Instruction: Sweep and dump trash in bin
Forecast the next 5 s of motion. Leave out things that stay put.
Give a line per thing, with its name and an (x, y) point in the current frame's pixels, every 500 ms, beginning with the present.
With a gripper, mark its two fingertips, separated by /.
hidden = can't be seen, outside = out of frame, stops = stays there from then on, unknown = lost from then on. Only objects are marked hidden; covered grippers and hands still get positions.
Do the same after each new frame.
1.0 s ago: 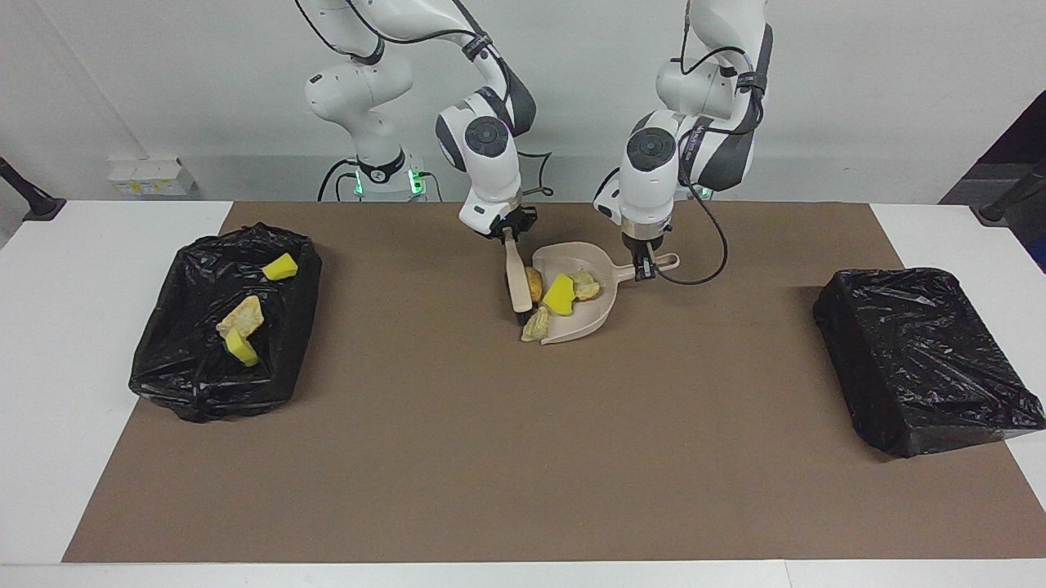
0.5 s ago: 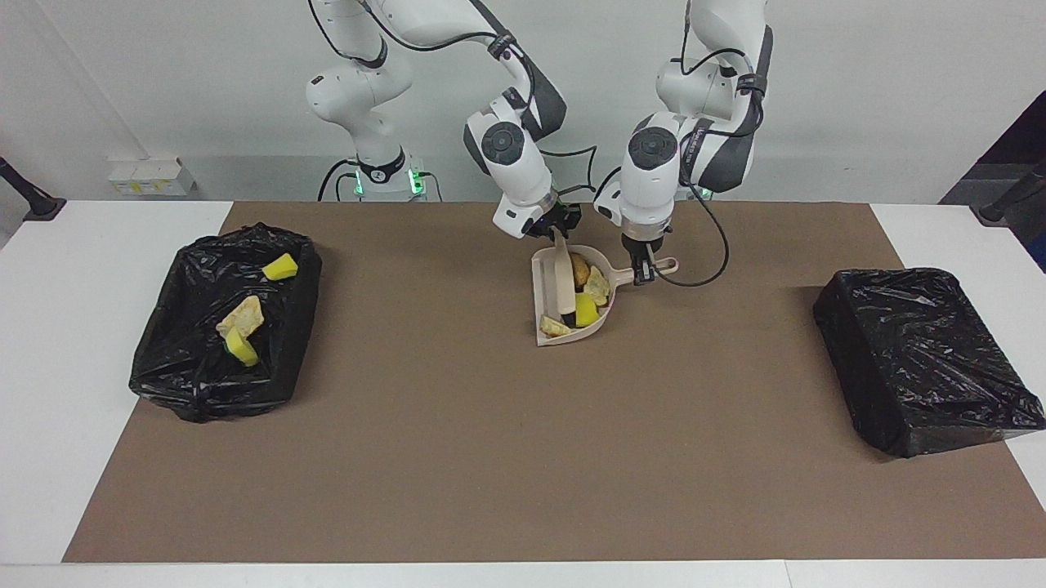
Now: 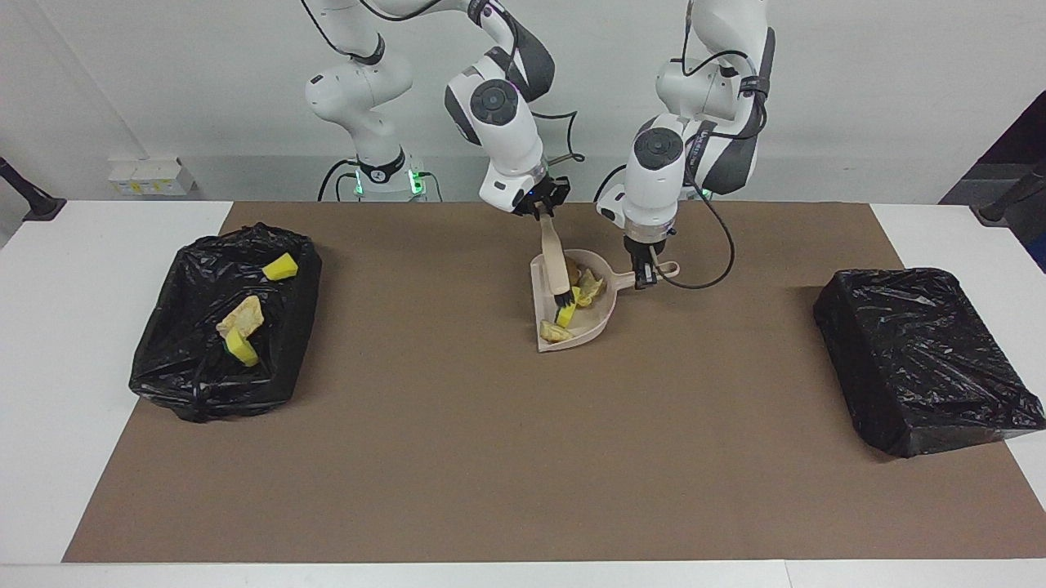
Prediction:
beige hand brush: (554, 256) (512, 266) (468, 292) (462, 306) (500, 304) (521, 295) (517, 273) (536, 246) (546, 235) stops
beige dustpan: (580, 297) (580, 307) (580, 316) (580, 320) (582, 314) (592, 311) (631, 312) (746, 306) (869, 307) (946, 320) (975, 325)
yellow and green sponge: (567, 310) (516, 328) (500, 333) (500, 333) (527, 325) (570, 319) (612, 319) (728, 311) (852, 314) (926, 328) (941, 335)
golden brown oval food scrap: (567, 273) (550, 283) (543, 291) (543, 295) (545, 290) (573, 285) (612, 283) (719, 275) (833, 277) (903, 293) (924, 300)
crumpled pale yellow scrap: (588, 287) (588, 297) (588, 304) (588, 306) (591, 303) (602, 304) (641, 305) (756, 296) (878, 292) (951, 302) (972, 306)
oblong pale yellow scrap: (556, 332) (556, 341) (559, 350) (561, 355) (565, 350) (576, 344) (613, 346) (743, 344) (881, 347) (964, 361) (984, 366)
robot's left gripper: (636, 277)/(639, 289) (635, 288)/(639, 300) (638, 289)/(642, 301) (637, 289)/(642, 301) (641, 288)/(645, 300) (653, 294)/(655, 307) (685, 300)/(688, 313) (818, 280)/(827, 294) (943, 267)/(957, 280) (1027, 272)/(1044, 284) outside
robot's right gripper: (539, 218)/(550, 214) (501, 221)/(513, 218) (443, 255)/(455, 254) (470, 271)/(480, 270) (523, 259)/(533, 255) (507, 255)/(518, 251) (496, 239)/(507, 238) (525, 207)/(535, 206) (533, 210)/(543, 209) (528, 214)/(561, 213) (452, 241)/(500, 235)

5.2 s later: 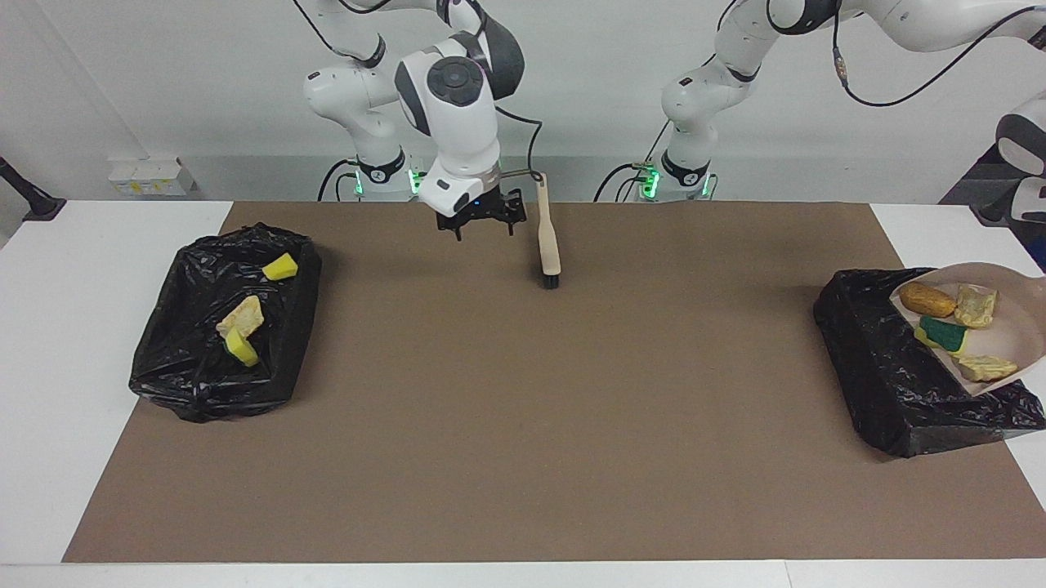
beige dustpan: (981, 323) (994, 314) (1010, 303) (922, 331) (760, 377) (627, 374) (570, 369) (557, 368) stops
yellow and green sponge: (940, 335) (921, 344) (900, 356) stops
golden brown oval food scrap: (927, 299) (906, 304) (882, 311) stops
crumpled pale yellow scrap: (974, 305) (950, 311) (922, 317) stops
oblong pale yellow scrap: (984, 366) (971, 382) (956, 400) stops
robot's left gripper: outside outside outside (922, 294)/(941, 305) (732, 310)/(749, 317) (616, 309)/(633, 310) (551, 304)/(566, 305) (548, 308)/(564, 309) (564, 303)/(609, 307) (663, 277)/(714, 281) (750, 204)/(808, 212)
robot's right gripper: (411, 255)/(461, 247) (286, 274)/(341, 268) (217, 244)/(276, 243) (222, 237)/(281, 237) (246, 232)/(305, 230) stops

